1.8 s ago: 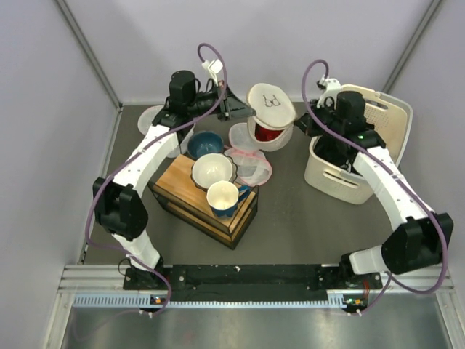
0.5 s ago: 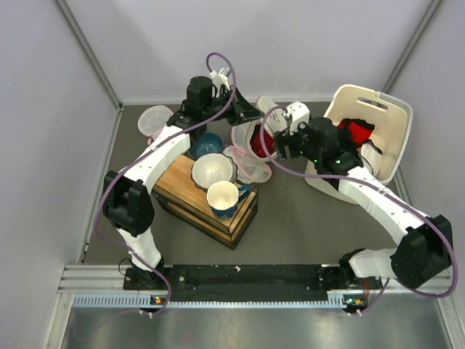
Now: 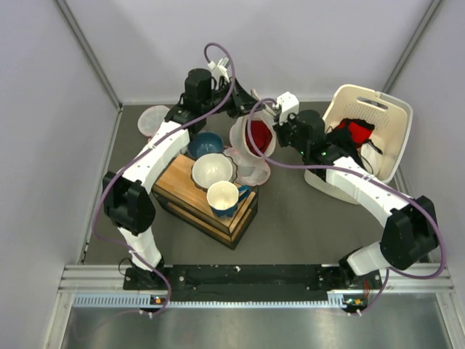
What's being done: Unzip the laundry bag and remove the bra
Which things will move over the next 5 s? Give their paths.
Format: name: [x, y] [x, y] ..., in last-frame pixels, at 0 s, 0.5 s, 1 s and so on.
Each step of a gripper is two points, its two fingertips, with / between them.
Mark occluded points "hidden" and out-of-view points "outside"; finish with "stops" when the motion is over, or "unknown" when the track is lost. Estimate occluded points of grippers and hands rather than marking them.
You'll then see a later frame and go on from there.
white mesh laundry bag: [254, 131] [263, 134] [265, 137] [263, 138] [261, 139] [258, 144] [257, 147] [258, 141] [263, 136] [267, 148] [267, 153]
red bra: [259, 137] [264, 140] [263, 142] [261, 146] [260, 150] [256, 156] [255, 158] [261, 149] [267, 146] [270, 157] [269, 161]
robot's left gripper: [264, 106]/[264, 106] [259, 108]/[265, 104] [260, 122]/[266, 122] [260, 111]/[265, 115] [252, 104]/[258, 117] [252, 101]/[258, 117] [259, 122]/[259, 122] [256, 103]/[256, 103] [259, 98]/[259, 98] [264, 104]/[264, 104] [260, 122]/[260, 122]
robot's right gripper: [276, 126]/[276, 126] [291, 132]/[291, 132] [284, 134]/[284, 134] [282, 137]/[282, 137] [279, 142]/[279, 141] [277, 143]/[277, 143] [279, 145]/[281, 142] [294, 126]/[312, 119] [286, 132]/[293, 131] [271, 149]/[280, 148] [263, 166]/[274, 165]

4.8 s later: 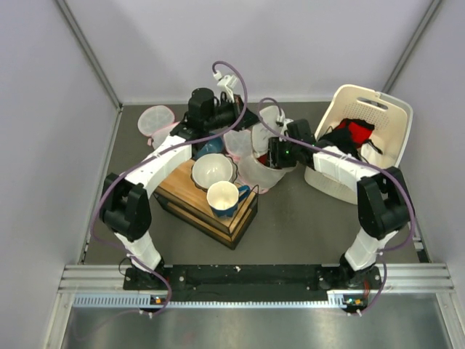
white mesh laundry bag: [267, 153] [267, 154] [271, 156] [272, 159] [272, 159] [272, 161] stops
red bra: [268, 161] [269, 161] [274, 156] [280, 148] [282, 128] [304, 101] [337, 81] [370, 60] [395, 51] [404, 56] [412, 56]
robot's left gripper: [261, 119]/[261, 119] [258, 122]/[258, 122] [250, 125]/[250, 125] [250, 128]/[250, 128] [250, 127]/[250, 127] [249, 131]/[249, 131] [248, 134]/[248, 134] stops
robot's right gripper: [264, 165]/[275, 164] [267, 165]/[268, 165] [274, 149]/[274, 149] [281, 139]/[281, 139] [298, 104]/[299, 104] [324, 74]/[324, 74] [352, 66]/[352, 66] [403, 32]/[403, 32] [430, 17]/[430, 17] [439, 24]/[439, 24] [464, 15]/[464, 15]

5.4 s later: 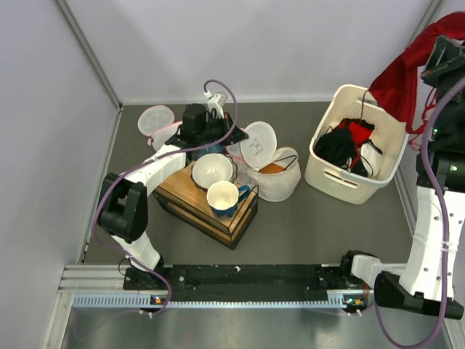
red bra: [414, 73] [374, 111] [348, 136] stops
orange bra with black straps: [274, 171] [274, 171] [274, 172] [272, 170] [270, 172] [268, 173] [269, 172] [274, 166] [277, 141] [298, 109] [337, 101]
robot's right gripper: [443, 35]/[443, 36] [366, 111]/[367, 111] [365, 102]/[387, 113] [295, 129]/[308, 127] [270, 165]/[281, 162] [266, 181]/[278, 179] [273, 179]/[273, 179] [277, 157]/[277, 157] [280, 128]/[281, 128] [298, 92]/[298, 92] [360, 71]/[360, 71]

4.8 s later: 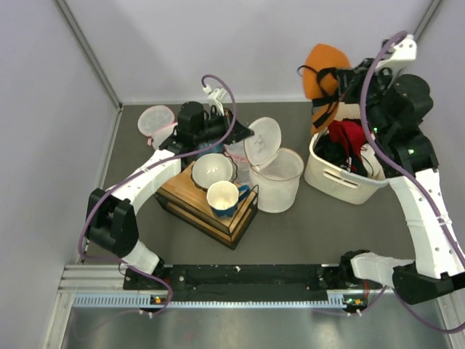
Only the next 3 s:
white mesh laundry bag: [274, 168] [278, 167] [283, 170] [286, 190] [285, 205] stops
orange bra with black straps: [325, 86] [362, 131] [341, 148] stops
robot's left gripper: [253, 132]/[253, 132] [262, 133]/[262, 133] [269, 134]/[269, 134] [282, 156]/[282, 156] [274, 143]/[289, 154] [243, 124]/[262, 138] [231, 135]/[251, 145]
robot's right gripper: [340, 69]/[340, 69] [372, 111]/[373, 111] [356, 112]/[379, 122] [356, 113]/[380, 123] [355, 121]/[381, 132] [356, 129]/[383, 140] [358, 130]/[385, 141]

